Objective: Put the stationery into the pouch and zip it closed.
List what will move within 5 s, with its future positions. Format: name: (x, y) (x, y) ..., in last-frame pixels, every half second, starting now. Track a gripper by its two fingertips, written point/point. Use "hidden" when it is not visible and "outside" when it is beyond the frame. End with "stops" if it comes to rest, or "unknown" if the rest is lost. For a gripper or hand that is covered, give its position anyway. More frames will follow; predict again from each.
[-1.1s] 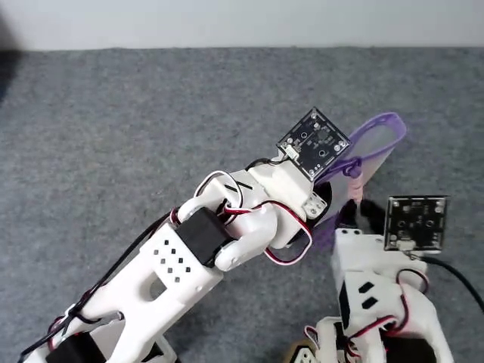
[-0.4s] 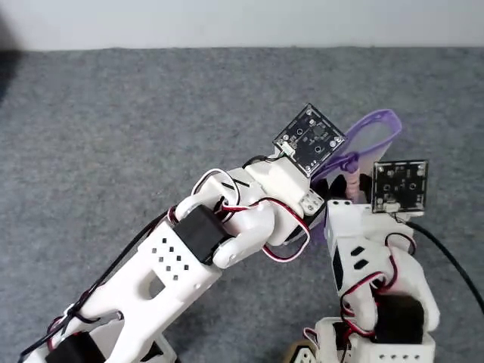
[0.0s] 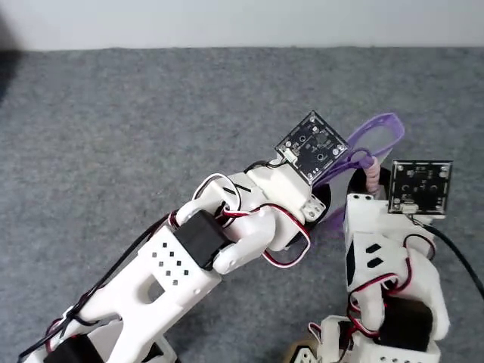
clear pouch with purple zipper: (344, 178) (349, 174) (361, 169) (370, 167) (356, 165) (316, 168) (268, 174) (221, 180) (199, 201) (191, 209) (191, 209)
left gripper: (323, 178)/(329, 183) (326, 178)/(332, 184) (330, 181)/(336, 186) (323, 173)/(339, 187) (289, 133)/(319, 151) (231, 117)/(269, 130) (170, 130)/(208, 136) (110, 144)/(147, 141) (111, 153)/(149, 151) (114, 179)/(133, 177) (122, 200)/(128, 199)
right gripper: (361, 168)/(379, 167) (405, 147)/(422, 150) (438, 133)/(451, 137) (455, 135)/(468, 139) (442, 129)/(456, 134) (386, 136)/(400, 138) (315, 154)/(329, 152) (244, 172)/(257, 166) (269, 174)/(283, 171) (297, 185)/(309, 184) (308, 204)/(318, 205)

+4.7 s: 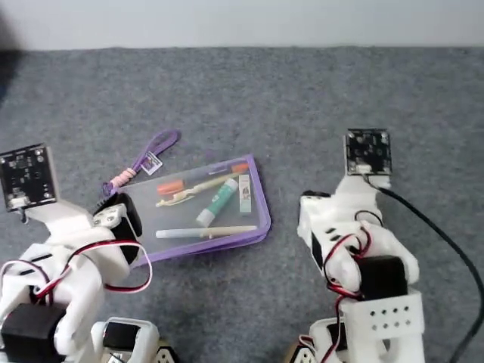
left gripper: (116, 194)/(123, 193) (126, 205)/(132, 204) (136, 216)/(141, 214) (145, 226)/(150, 225) (150, 234)/(155, 232) stops
right gripper: (308, 191)/(319, 192) (308, 213)/(318, 213) (308, 234)/(317, 234) (308, 251)/(316, 251) stops

